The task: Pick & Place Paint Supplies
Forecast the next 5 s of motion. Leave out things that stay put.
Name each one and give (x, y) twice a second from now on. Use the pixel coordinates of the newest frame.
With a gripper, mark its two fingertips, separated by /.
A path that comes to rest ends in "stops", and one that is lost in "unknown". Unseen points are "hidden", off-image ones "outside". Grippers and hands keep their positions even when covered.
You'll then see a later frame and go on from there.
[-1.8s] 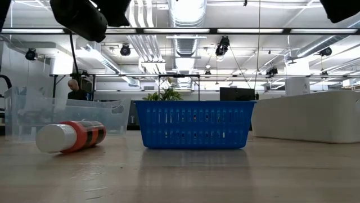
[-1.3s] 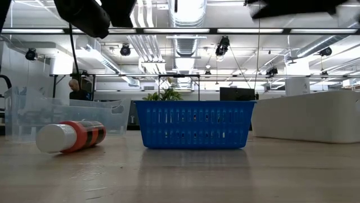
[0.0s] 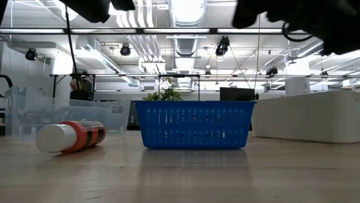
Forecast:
long black paintbrush: hidden hidden hidden hidden hidden hidden hidden hidden hidden (160, 14) (177, 16)
robot's right gripper: outside outside outside outside outside outside outside outside outside (196, 9)/(183, 17) (258, 23)/(239, 31)

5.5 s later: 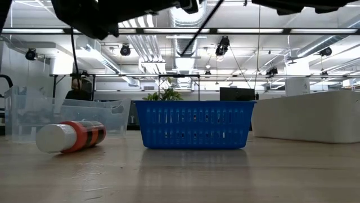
long black paintbrush: (207, 21) (217, 30) (218, 34) (220, 35) (249, 12) (304, 21) (307, 48) (305, 75) (304, 95) (305, 101) hidden
robot's left gripper: outside outside outside outside outside outside (171, 28)/(163, 32) (155, 31)/(150, 37) (150, 28)/(143, 34) (150, 28)/(143, 34) (148, 32)/(141, 37)
robot's right gripper: outside/(251, 1) (259, 1)/(252, 4) outside outside outside outside (267, 9)/(267, 9) (265, 63)/(265, 63) (263, 87)/(263, 87) (264, 89)/(264, 89) (268, 95)/(270, 94)

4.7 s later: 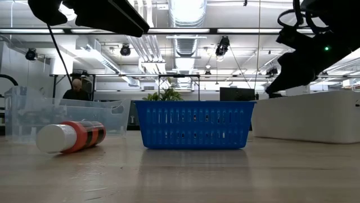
robot's left gripper: (149, 29)/(143, 35) (148, 32)/(141, 37) (146, 34)/(139, 40) (142, 42)/(134, 51) (168, 59)/(162, 66) (170, 81)/(164, 85) (185, 90)/(178, 93) (189, 100)/(181, 103) (183, 121)/(176, 126) (186, 138)/(179, 143) (183, 135)/(183, 135)
robot's right gripper: (266, 92)/(266, 92) (267, 94)/(270, 93) (263, 91)/(268, 90) (263, 91)/(268, 89) (257, 86)/(262, 85) (255, 84)/(259, 83) (241, 55)/(244, 57) (236, 40)/(240, 41) (234, 43)/(238, 44) stops

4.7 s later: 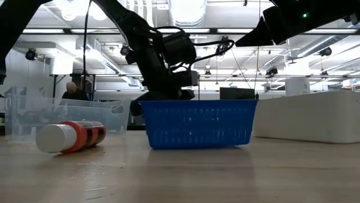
blue plastic basket: (199, 123) (202, 124) (205, 124) (205, 124) (205, 124) (204, 124) (205, 124) (205, 124) (207, 124) (209, 124) (211, 124)
thick brush with pale handle: hidden hidden hidden (176, 88) (172, 90) (166, 88) (165, 87) (164, 87) (169, 83) (183, 74) (196, 66)
robot's left gripper: (185, 136)/(180, 139) (182, 132)/(182, 132) (188, 102)/(188, 102) (198, 73)/(197, 73) (193, 80)/(193, 80) (185, 79)/(185, 79) (184, 79)/(184, 79) (183, 79)/(183, 79) (180, 81)/(180, 81) (180, 81)/(179, 81) (205, 62)/(205, 62)
robot's right gripper: (235, 45)/(238, 45) (235, 46)/(238, 46) (236, 50)/(239, 51) (244, 64)/(243, 67) (263, 88)/(255, 95) (249, 103)/(245, 104) (251, 83)/(245, 87) (239, 90)/(235, 90) (245, 102)/(238, 103) (242, 86)/(234, 90) (247, 78)/(247, 77)

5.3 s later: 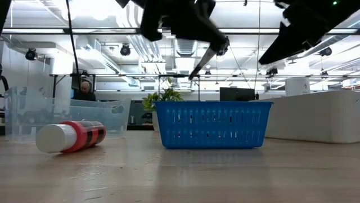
thick brush with pale handle: (205, 60) (247, 25) (282, 42) (285, 70) (281, 79) (277, 92) hidden hidden hidden hidden hidden
robot's left gripper: (226, 41)/(226, 41) outside (294, 0)/(294, 0) (300, 37)/(300, 38) (295, 59)/(295, 59) (293, 69)/(293, 69) (288, 71)/(290, 74) (244, 90)/(245, 95) (217, 101)/(222, 103) (215, 110)/(221, 111) (214, 114)/(221, 114)
robot's right gripper: (260, 63)/(263, 64) (270, 59)/(274, 61) (269, 56)/(274, 57) (275, 40)/(279, 42) (276, 36)/(280, 38) (276, 36)/(280, 38) (276, 38)/(281, 40) stops

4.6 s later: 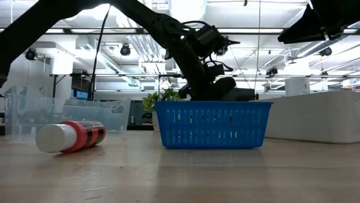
thin paintbrush: hidden hidden hidden hidden hidden hidden hidden hidden hidden (237, 99) (249, 87)
robot's left gripper: (214, 112)/(220, 113) (215, 117)/(221, 117) (218, 128)/(225, 128) (219, 135)/(225, 135) (220, 137)/(220, 137) (221, 123)/(221, 123) (219, 109)/(219, 109) (219, 106)/(219, 106) (219, 106)/(219, 106) (221, 90)/(221, 90) (236, 70)/(236, 70)

